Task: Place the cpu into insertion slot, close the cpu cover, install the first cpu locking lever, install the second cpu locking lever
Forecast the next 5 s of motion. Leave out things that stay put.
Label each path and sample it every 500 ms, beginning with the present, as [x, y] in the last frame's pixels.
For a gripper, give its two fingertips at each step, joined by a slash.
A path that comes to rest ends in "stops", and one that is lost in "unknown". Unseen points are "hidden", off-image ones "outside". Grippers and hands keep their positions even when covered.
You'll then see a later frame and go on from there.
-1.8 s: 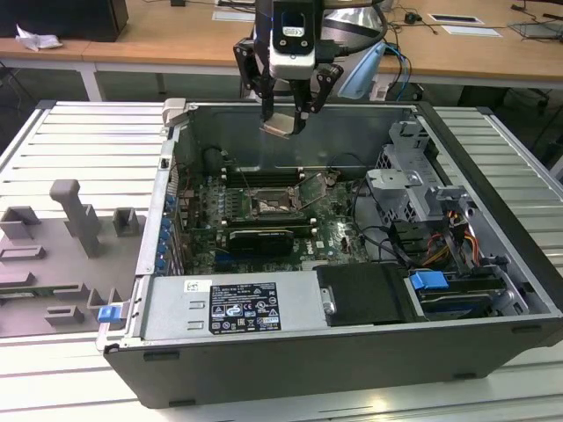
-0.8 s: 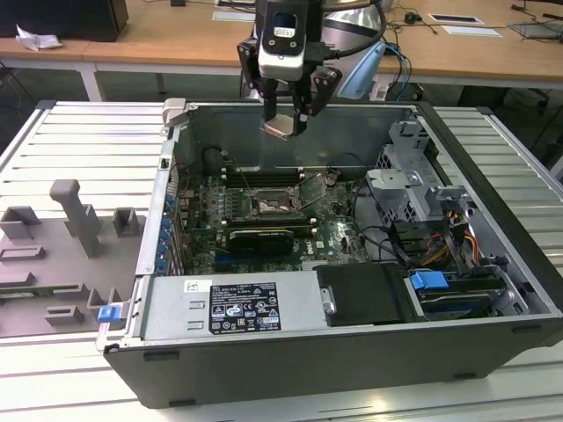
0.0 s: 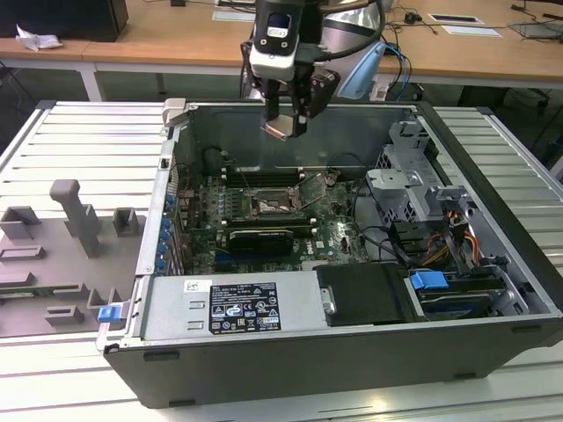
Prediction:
gripper: [297, 139]/[274, 125] [297, 140]/[275, 125] [297, 141]/[277, 126] [296, 143]/[279, 127] [296, 144]/[280, 127] [296, 146]/[282, 128] [295, 147]/[283, 129] [294, 148]/[285, 130] stops

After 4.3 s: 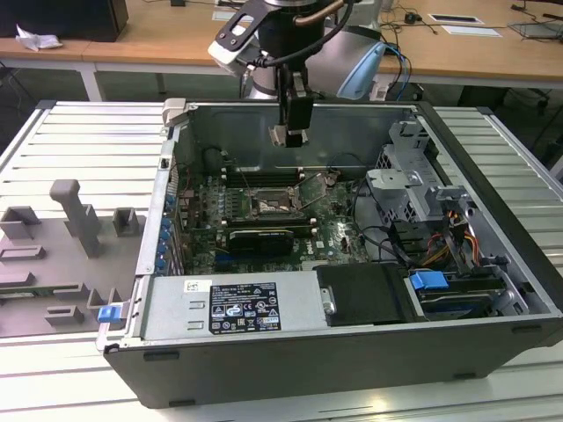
silver square CPU chip: [289, 136] [289, 137] [289, 138] [289, 140] [289, 142] [289, 144] [289, 146] stops
gripper: [293, 150]/[287, 131] [292, 151]/[288, 132] [291, 152]/[290, 133] [290, 153]/[291, 134] [290, 155]/[292, 136] [290, 158]/[292, 139] [291, 159]/[290, 140] stops

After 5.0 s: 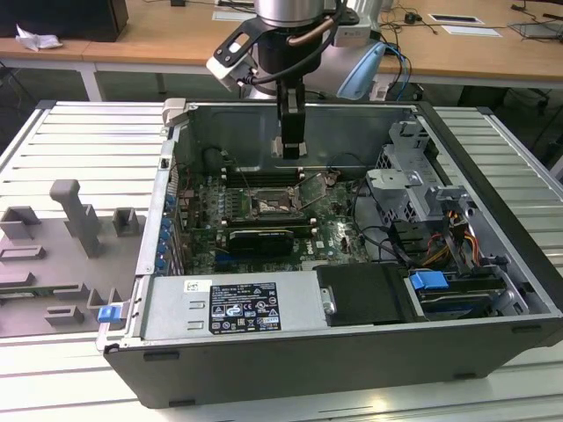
silver square CPU chip: [289, 149] [289, 150] [289, 151] [288, 153] [288, 157] [287, 160] [287, 164] [287, 165] stops
gripper: [291, 162]/[289, 143] [291, 163]/[289, 144] [291, 164]/[289, 145] [291, 166]/[289, 147] [290, 170]/[288, 151] [290, 174]/[288, 155] [289, 177]/[287, 158] stops

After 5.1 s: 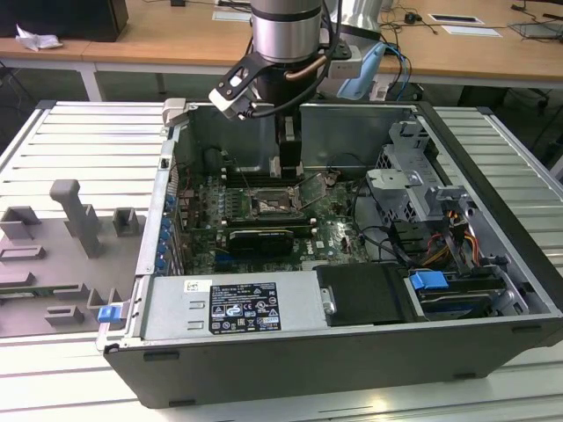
silver square CPU chip: [286, 169] [286, 170] [286, 171] [286, 172] [285, 173] [285, 174] [285, 176] [285, 177] [285, 178] stops
gripper: [289, 181]/[287, 162] [289, 182]/[287, 163] [288, 183]/[287, 164] [288, 184]/[287, 165] [288, 185]/[286, 166] [288, 187]/[286, 168] [288, 188]/[286, 169] [288, 189]/[286, 170] [288, 190]/[286, 171] stops

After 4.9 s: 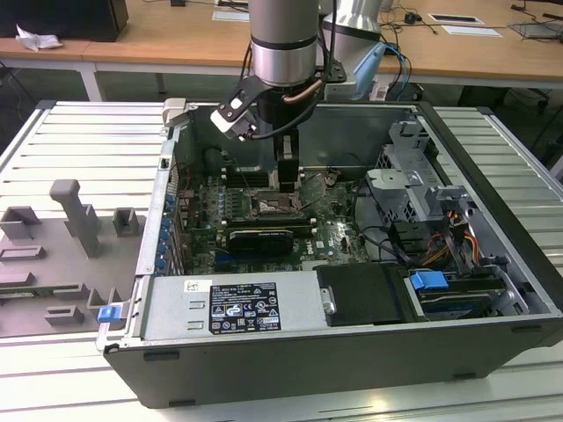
silver square CPU chip: [284, 182] [284, 184] [283, 186] [283, 187] [281, 190] [280, 192] [279, 194] [278, 195] [278, 196] stops
gripper: [287, 194]/[285, 175] [287, 195]/[285, 176] [286, 197]/[284, 178] [285, 200]/[284, 181] [283, 202]/[281, 183] [282, 204]/[280, 185] [281, 205]/[279, 186] [281, 206]/[279, 187] [280, 208]/[278, 189] stops

